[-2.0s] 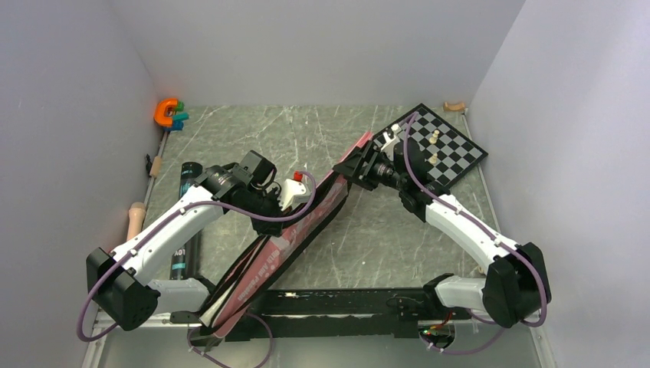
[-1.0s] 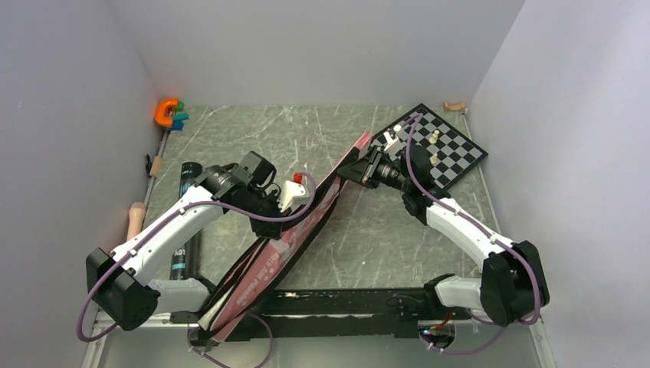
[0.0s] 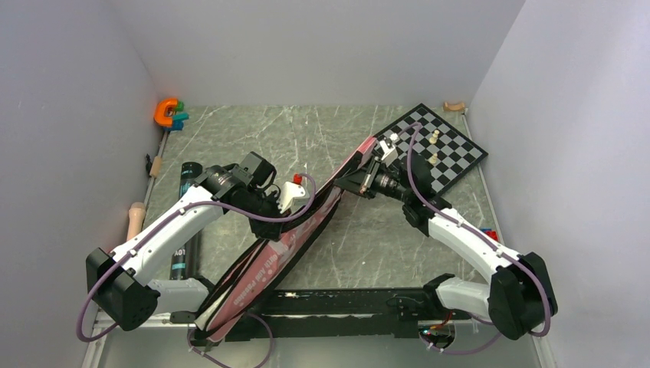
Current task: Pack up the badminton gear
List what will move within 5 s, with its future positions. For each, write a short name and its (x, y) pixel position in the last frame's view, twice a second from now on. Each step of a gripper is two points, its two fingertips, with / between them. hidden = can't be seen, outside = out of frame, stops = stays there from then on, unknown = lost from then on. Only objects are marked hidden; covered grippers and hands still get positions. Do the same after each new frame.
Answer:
pink racket bag: (279, 245) (279, 242) (283, 225) (280, 214) (280, 213) (281, 210) (284, 203) (285, 200) (285, 194) (287, 189) (296, 187)
robot's left gripper: (279, 238)/(279, 239) (276, 237)/(276, 237) (282, 210)/(283, 211) (275, 201)/(275, 201) (275, 202)/(275, 202) (278, 195)/(279, 195) (284, 188)/(285, 188) (283, 187)/(284, 188) (281, 184)/(282, 184) (283, 185)/(284, 185) (285, 190)/(288, 191)
robot's right gripper: (334, 182)/(334, 182) (311, 203)/(311, 203) (288, 217)/(290, 218) (317, 180)/(327, 185) (309, 171)/(323, 178) (301, 188)/(323, 192) (277, 207)/(305, 202) (254, 198)/(285, 194) (249, 200)/(276, 197) (276, 203)/(278, 203) (292, 211)/(294, 210)

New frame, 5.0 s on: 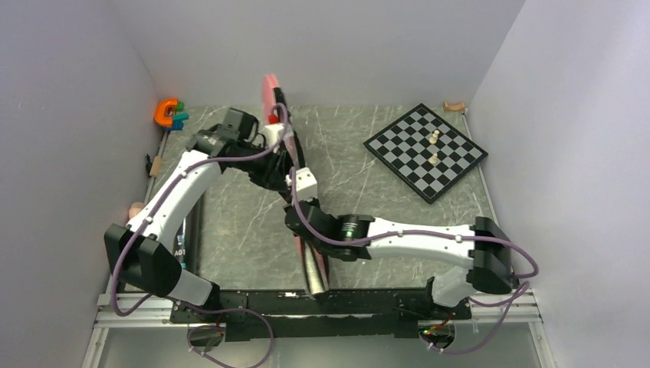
pink racket bag: (297, 187) (286, 185) (297, 194) (307, 198) (316, 204) (320, 206) (313, 204) (285, 191) (281, 188) (286, 183) (288, 182)
black shuttlecock tube: (186, 222) (186, 222) (186, 222) (186, 222) (186, 222) (186, 222) (184, 223) (174, 225) (158, 226) stops
robot's left gripper: (282, 186)/(286, 188) (234, 162)/(240, 175) (240, 157)/(245, 189) (254, 165)/(250, 199) (259, 168)/(253, 197) (261, 181)/(258, 193) (255, 189)/(255, 189) (252, 184)/(253, 185) (257, 181)/(258, 181) (262, 178)/(262, 178) (266, 179)/(266, 180)
robot's right gripper: (295, 211)/(297, 210) (331, 214)/(333, 213) (327, 216)/(328, 214) (328, 215)/(329, 214) (328, 216)/(329, 215) (327, 216)/(328, 215) (330, 215)/(331, 214) (321, 175)/(352, 160) (313, 190)/(332, 187) (285, 193)/(294, 198) (276, 181)/(283, 186)

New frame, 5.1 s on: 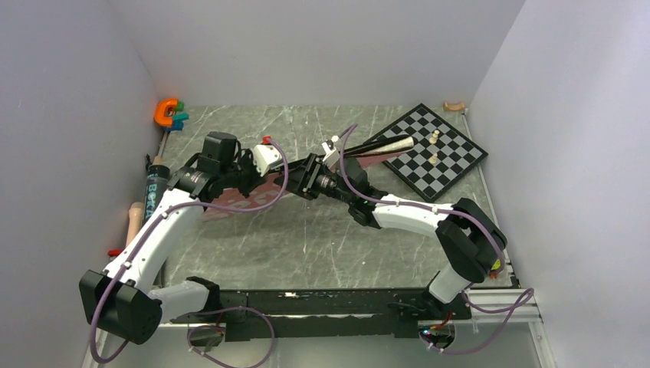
pink racket bag: (287, 182) (286, 184) (284, 187) (286, 190) (287, 193) (289, 196) (288, 200) stops
robot's left gripper: (266, 180)/(266, 180) (267, 181)/(268, 181) (266, 184)/(266, 184) (268, 187)/(268, 188) (267, 190)/(267, 191) (265, 194)/(265, 195) (264, 196)/(264, 197) (259, 191)/(259, 191) stops
robot's right gripper: (275, 180)/(282, 185) (275, 174)/(279, 177) (275, 175)/(276, 176) (296, 175)/(296, 175) (334, 170)/(334, 170) (339, 176)/(343, 178) (354, 175)/(377, 168) (359, 205)/(377, 182) (355, 218)/(368, 192) (349, 229)/(360, 203) (354, 219)/(358, 211)

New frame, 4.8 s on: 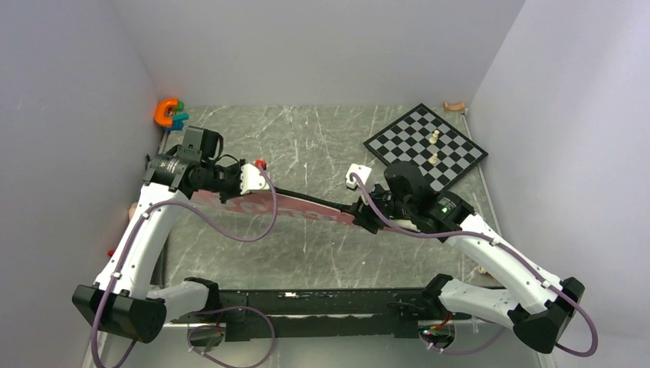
robot's left gripper: (257, 190)/(257, 191) (257, 187)/(257, 188) (275, 175)/(273, 208) (278, 171)/(278, 208) (284, 161)/(288, 201) (304, 177)/(305, 213) (306, 189)/(305, 223) (301, 197)/(300, 228) (302, 199)/(302, 213) (298, 207)/(298, 208) (304, 204)/(304, 205)
robot's right gripper: (353, 222)/(360, 207) (358, 212)/(358, 212) (363, 211)/(363, 210) (358, 212)/(358, 212) (349, 213)/(349, 212) (345, 211)/(346, 211) (339, 213)/(339, 212) (337, 216)/(337, 215) (333, 214)/(333, 213) (327, 211)/(327, 210) (332, 204)/(334, 202)

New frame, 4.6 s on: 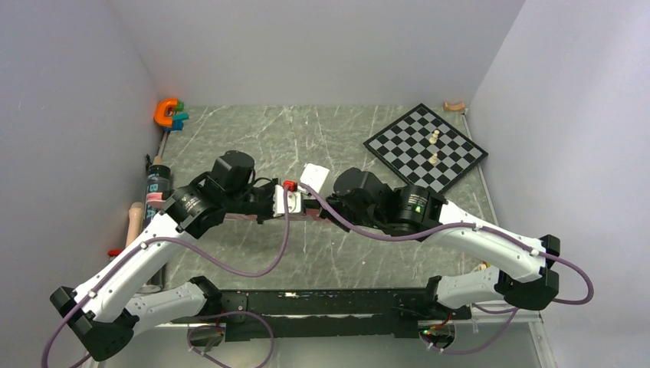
robot's right gripper: (326, 211)/(326, 210) (345, 191)/(348, 188) (426, 162)/(430, 161) (411, 191)/(411, 191) (407, 198)/(407, 198) (391, 199)/(391, 199) (366, 199)/(369, 198) (400, 190)/(420, 190) (386, 209)/(393, 208) (396, 212)/(396, 212) (412, 205)/(412, 205)

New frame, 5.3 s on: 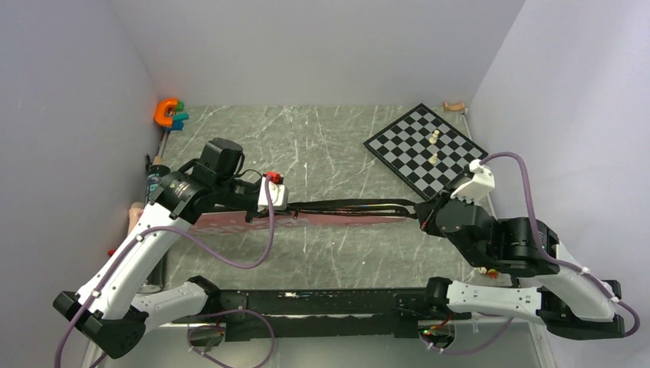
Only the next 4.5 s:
pink racket bag: (279, 218) (277, 220) (276, 210) (268, 202) (270, 212) (266, 213) (263, 213) (260, 214) (258, 218) (257, 220)
robot's left gripper: (292, 211)/(291, 212) (292, 210)/(292, 211) (298, 197)/(298, 198) (312, 174)/(313, 176) (313, 188)/(313, 190) (312, 188)/(313, 190) (308, 186)/(308, 187) (306, 187)/(306, 188) (303, 191)/(303, 192) (302, 192)/(302, 194)
robot's right gripper: (418, 205)/(418, 205) (411, 207)/(417, 208) (431, 173)/(451, 179) (387, 146)/(422, 155) (353, 169)/(373, 175) (327, 186)/(337, 188) (316, 179)/(323, 180) (308, 181)/(313, 182) (305, 183)/(308, 185) (304, 184)/(307, 185)

